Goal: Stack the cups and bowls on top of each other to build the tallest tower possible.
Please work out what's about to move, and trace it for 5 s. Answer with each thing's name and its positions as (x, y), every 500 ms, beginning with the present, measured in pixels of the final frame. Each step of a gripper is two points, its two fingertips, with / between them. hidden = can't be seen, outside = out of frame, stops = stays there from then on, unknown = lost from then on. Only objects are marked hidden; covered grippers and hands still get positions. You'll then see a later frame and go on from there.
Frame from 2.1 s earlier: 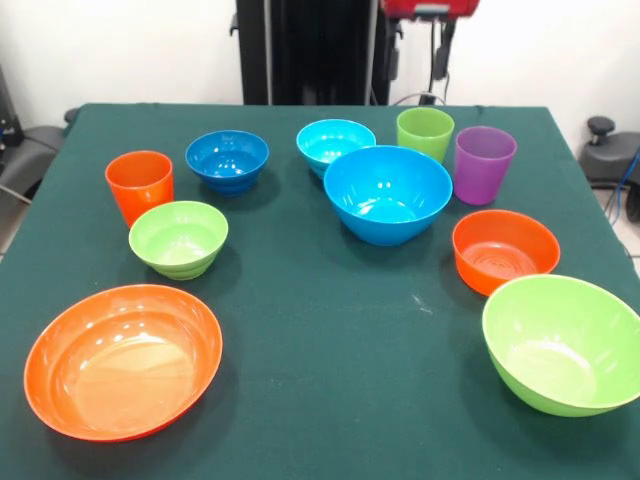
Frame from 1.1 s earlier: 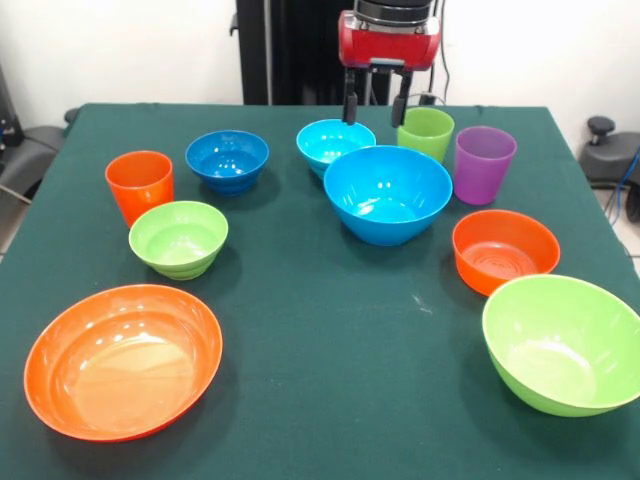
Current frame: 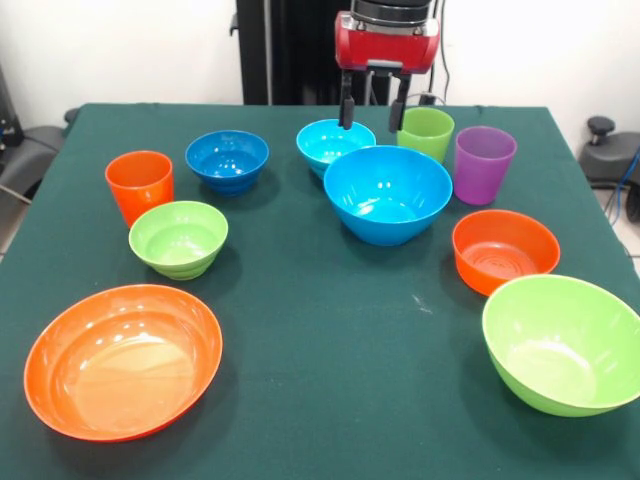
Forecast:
gripper: (393, 131)/(356, 129) (394, 132)/(358, 129) (397, 142)/(361, 140) (414, 154)/(377, 153) (452, 163)/(415, 163) (507, 181)/(470, 178) (535, 211)/(499, 206) (531, 231)/(495, 224) (533, 226)/(496, 218) (538, 229)/(501, 221) (535, 241)/(500, 234)

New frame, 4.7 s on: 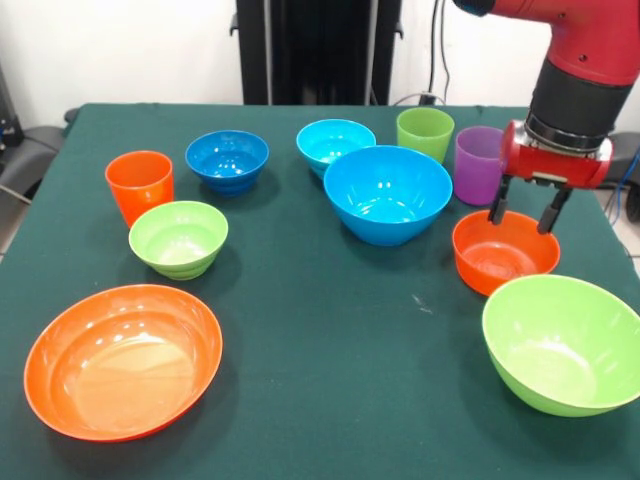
small orange bowl: (505, 252) (505, 252) (505, 252) (517, 250) (530, 248) (535, 248) (524, 253) (466, 267) (431, 268) (408, 270) (392, 273)
large blue bowl: (388, 194) (388, 194) (388, 194) (388, 194) (388, 194) (388, 194) (388, 194) (386, 193) (375, 191) (370, 189) (368, 187)
gripper: (539, 234)/(503, 227) (528, 246)/(494, 238) (533, 247)/(499, 239) (547, 248)/(513, 239) (559, 265)/(524, 256) (561, 264)/(527, 255) (518, 278)/(484, 267) (465, 294)/(431, 280) (429, 294)/(396, 280) (409, 290)/(376, 277) (394, 293)/(361, 281)

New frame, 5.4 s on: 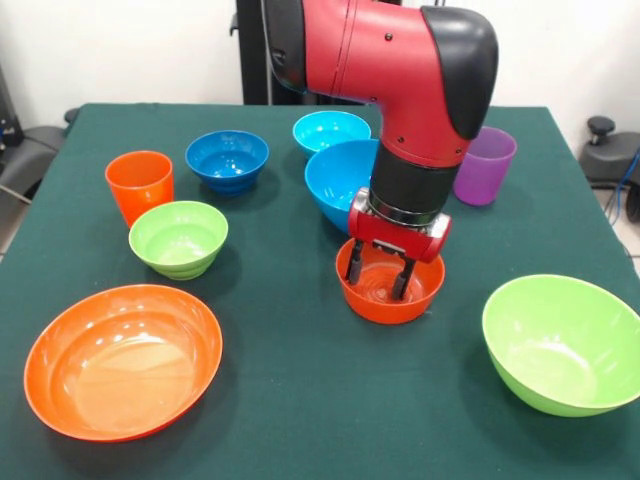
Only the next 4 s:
small orange bowl: (390, 279) (386, 296) (382, 309) (380, 314) (378, 319) stops
gripper: (393, 299)/(360, 286) (390, 314)/(356, 302) (386, 331)/(351, 318) (385, 336)/(350, 324) (384, 341)/(348, 330) stops

